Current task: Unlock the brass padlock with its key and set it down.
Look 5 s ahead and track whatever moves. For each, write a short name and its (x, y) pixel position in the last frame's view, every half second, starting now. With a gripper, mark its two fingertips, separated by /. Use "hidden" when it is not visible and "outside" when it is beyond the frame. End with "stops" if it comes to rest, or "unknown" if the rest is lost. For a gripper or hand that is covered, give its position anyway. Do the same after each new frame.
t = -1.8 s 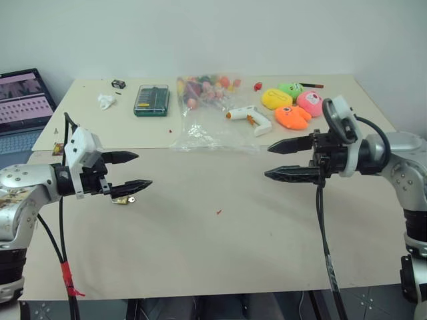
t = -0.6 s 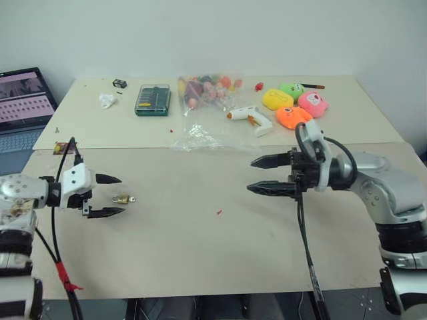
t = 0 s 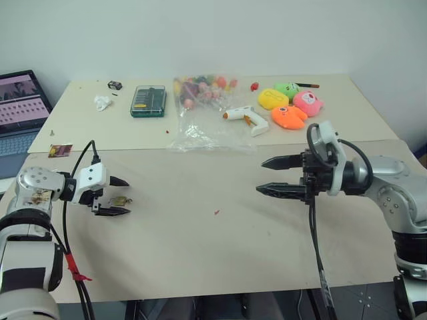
brass padlock: (117, 201) (117, 201) (154, 190) (191, 178) (200, 184) (199, 193) (193, 188) (193, 185) (194, 183) stops
small silver key: (129, 201) (127, 201) (164, 190) (201, 179) (211, 184) (211, 194) (204, 188) (204, 185) (205, 183) stops
left gripper: (129, 185)/(131, 211) (122, 189)/(123, 207) (159, 181)/(159, 194) (196, 172)/(195, 181) (205, 179)/(205, 184) (204, 188)/(205, 193) (197, 182)/(199, 187) (197, 179)/(199, 184) (198, 177)/(200, 182) stops
right gripper: (261, 165)/(256, 189) (261, 164)/(256, 187) (264, 170)/(259, 187) (267, 175)/(262, 188) (252, 180)/(244, 193) (231, 187)/(221, 203) (220, 192)/(213, 201) (218, 188)/(212, 195) (219, 182)/(213, 189) (217, 178)/(210, 185) (207, 179)/(204, 185)

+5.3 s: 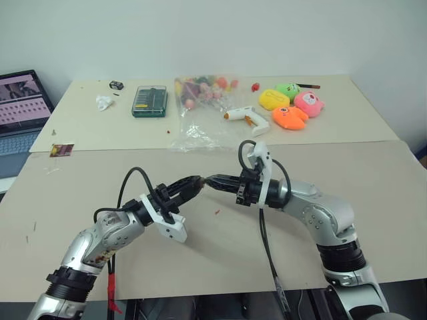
brass padlock: (197, 182) (198, 182) (199, 180) (204, 183) (207, 182) (207, 182) (207, 182) (208, 182) (219, 181) (225, 181) (225, 183)
small silver key: (207, 181) (208, 181) (209, 180) (213, 183) (217, 183) hidden hidden hidden hidden hidden hidden
left gripper: (202, 177)/(204, 182) (202, 176)/(204, 181) (204, 174)/(206, 179) (207, 177)/(209, 183) (210, 177)/(213, 181) (212, 176)/(213, 182) (212, 175)/(213, 184) (207, 173)/(210, 194) (193, 167)/(202, 196) (196, 163)/(207, 181) (219, 183)/(221, 187)
right gripper: (206, 179)/(206, 182) (206, 178)/(206, 181) (207, 175)/(208, 177) (212, 179)/(211, 182) (216, 182)/(211, 192) (213, 181)/(209, 188) (210, 180)/(207, 186) (210, 182)/(207, 187) (222, 179)/(218, 185) (228, 178)/(224, 185) (229, 180)/(224, 188)

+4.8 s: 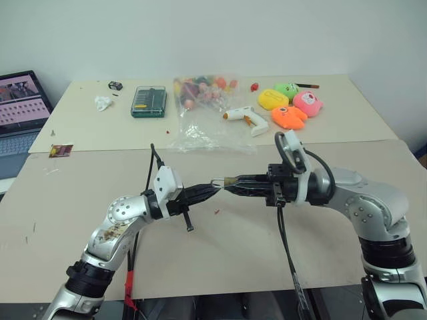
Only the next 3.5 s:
brass padlock: (225, 183) (226, 183) (228, 181) (228, 182) (233, 183) (238, 185) (236, 197) (233, 209)
left gripper: (218, 185)/(221, 188) (220, 181)/(222, 187) (224, 183)/(226, 187) (222, 180)/(224, 183) (213, 176)/(219, 191) (204, 172)/(214, 198) (198, 171)/(212, 203) (196, 175)/(213, 208)
right gripper: (228, 180)/(224, 188) (230, 180)/(225, 189) (230, 179)/(227, 185) (230, 181)/(227, 188) (235, 183)/(232, 190) (241, 185)/(237, 191) (238, 197)/(236, 203) (234, 209)/(232, 214)

